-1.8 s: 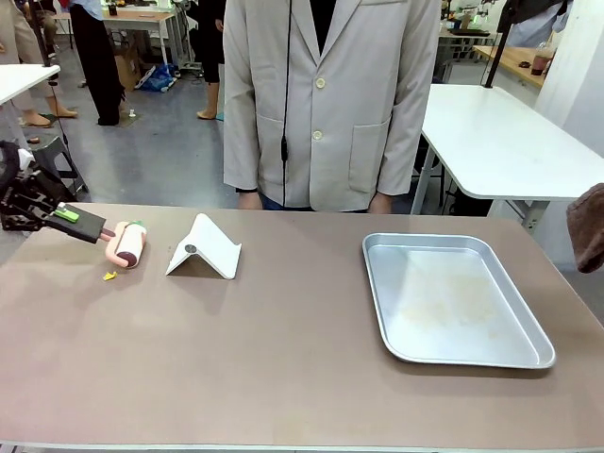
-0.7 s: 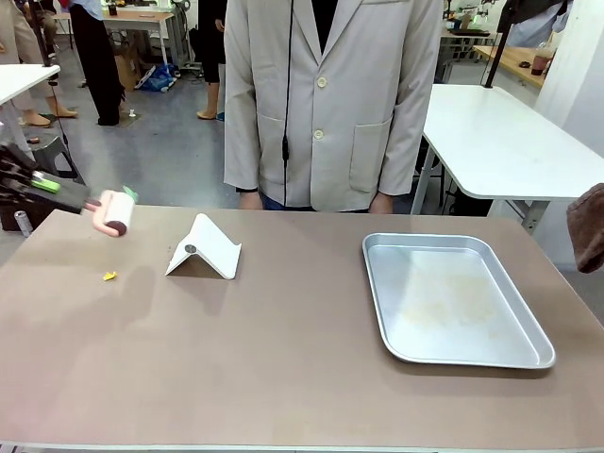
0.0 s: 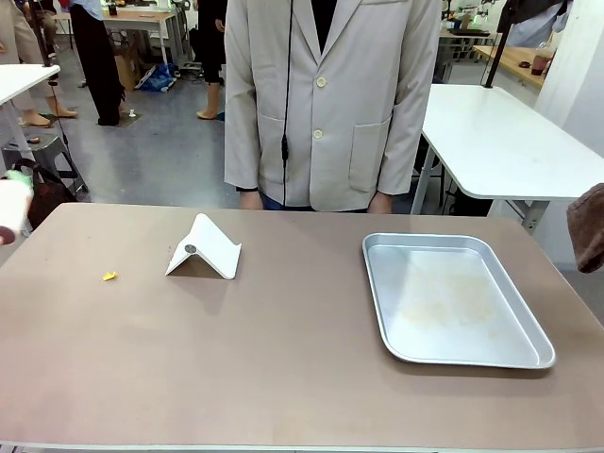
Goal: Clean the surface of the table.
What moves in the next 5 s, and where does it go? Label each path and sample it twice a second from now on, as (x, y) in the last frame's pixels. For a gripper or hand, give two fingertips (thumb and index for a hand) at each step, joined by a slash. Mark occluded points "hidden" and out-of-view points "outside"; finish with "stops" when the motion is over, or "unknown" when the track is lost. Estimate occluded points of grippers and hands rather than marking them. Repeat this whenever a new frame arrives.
pink lint roller with black handle: (3, 208) hidden hidden (12, 248) (34, 258) (48, 263) (55, 265) (61, 264) (89, 258) (97, 246) (62, 213)
green paper scrap: (19, 177) hidden hidden (30, 225) (72, 234) (91, 244) hidden hidden hidden hidden hidden
hand on the left: (261, 213)/(254, 224) (261, 213)/(254, 224) (261, 213)/(254, 224) (261, 213)/(254, 224) (261, 213)/(253, 224) (262, 213)/(255, 224) (268, 213)/(260, 224) (275, 213)/(267, 224) (285, 213)/(277, 223) (286, 211)/(278, 222) (277, 211)/(269, 221)
hand on the right: (370, 216)/(376, 226) (370, 216)/(376, 226) (370, 216)/(376, 226) (370, 216)/(376, 226) (369, 215)/(375, 226) (370, 216)/(376, 226) (375, 216)/(381, 226) (382, 216)/(388, 226) (393, 217)/(398, 228) (395, 217)/(401, 227) (389, 212)/(394, 223)
robot's left gripper: outside outside outside outside outside (9, 254)/(5, 261) (15, 256)/(10, 265) (24, 255)/(20, 263) (62, 248)/(57, 256) (73, 240)/(68, 248) (9, 195)/(8, 205)

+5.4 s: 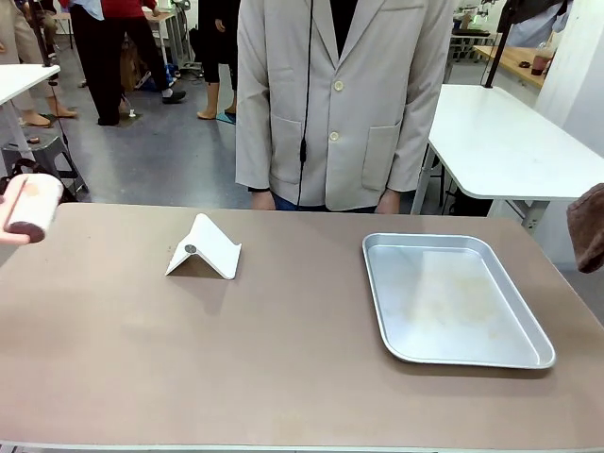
pink lint roller with black handle: (21, 208) (4, 222) (4, 229) (3, 227) (3, 227) (7, 223) (28, 199) (103, 174) (179, 180) (207, 209) (211, 219)
brown cloth: (590, 227) (590, 227) (590, 227) (590, 227) (590, 227) (581, 224) (535, 207) (439, 204) (352, 230) (331, 253) (332, 257)
hand on the left: (274, 213)/(266, 224) (286, 214)/(278, 225) (286, 216)/(278, 226) (271, 217)/(263, 227) stops
hand on the right: (377, 213)/(382, 224) (392, 218)/(397, 228) (395, 219)/(401, 229) (381, 217)/(387, 227) (375, 215)/(381, 226) (375, 215)/(380, 226) (375, 216)/(380, 226) (376, 216)/(381, 226) stops
robot's left gripper: outside outside outside outside outside outside outside (56, 156)/(59, 168) (154, 158)/(151, 169) (187, 201)/(182, 209) (185, 200)/(180, 208)
robot's right gripper: outside outside outside outside outside outside (557, 195)/(559, 190) (449, 177)/(450, 171) (343, 221)/(342, 216) (330, 239)/(329, 235) (333, 244)/(331, 240)

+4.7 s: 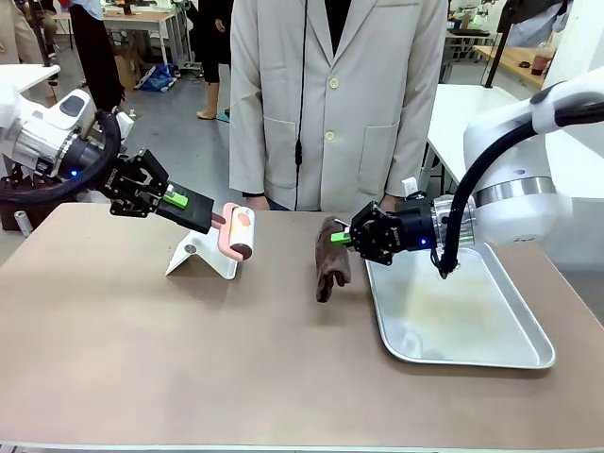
pink lint roller with black handle: (211, 222) (210, 217) (213, 224) (214, 230) (210, 233) (213, 239) stops
brown cloth: (332, 258) (332, 257) (329, 268) (327, 277) (326, 278) (325, 280) (324, 281) stops
robot's left gripper: (186, 206)/(181, 214) (186, 201)/(180, 209) (200, 215)/(194, 221) (194, 208)/(186, 214) (194, 211)/(186, 216) (198, 216)/(190, 221) (198, 216)/(190, 221) (198, 217)/(190, 222) (197, 218)/(189, 223) (194, 219)/(187, 224) (199, 212)/(171, 233)
robot's right gripper: (333, 245)/(331, 240) (334, 244)/(332, 239) (333, 255)/(331, 251) (327, 267)/(325, 263) (327, 266)/(324, 262) (325, 268)/(323, 264) (322, 270)/(320, 266) (323, 270)/(321, 266) (324, 271)/(321, 267) (322, 272)/(320, 268) (333, 282)/(316, 254)

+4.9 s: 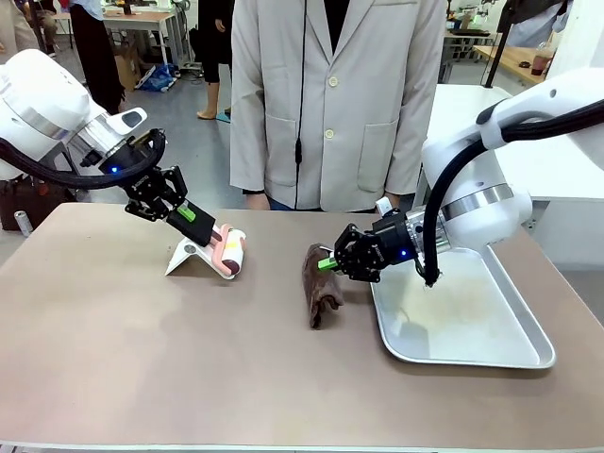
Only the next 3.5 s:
pink lint roller with black handle: (211, 239) (215, 241) (225, 245) stops
brown cloth: (322, 284) (326, 290) (332, 291) (337, 290) stops
yellow paper scrap: (231, 245) (244, 247) hidden hidden hidden hidden hidden hidden
robot's left gripper: (199, 212)/(174, 231) (197, 220)/(175, 236) (198, 208)/(168, 230) (194, 195)/(166, 218) (157, 179)/(138, 208) (48, 224)/(69, 258) (26, 240)/(56, 275) (28, 241)/(58, 275)
robot's right gripper: (328, 279)/(316, 259) (338, 285)/(318, 255) (341, 286)/(320, 254) (346, 275)/(322, 246) (374, 250)/(355, 216) (441, 262)/(451, 215) (482, 277)/(498, 228) (483, 277)/(500, 228)

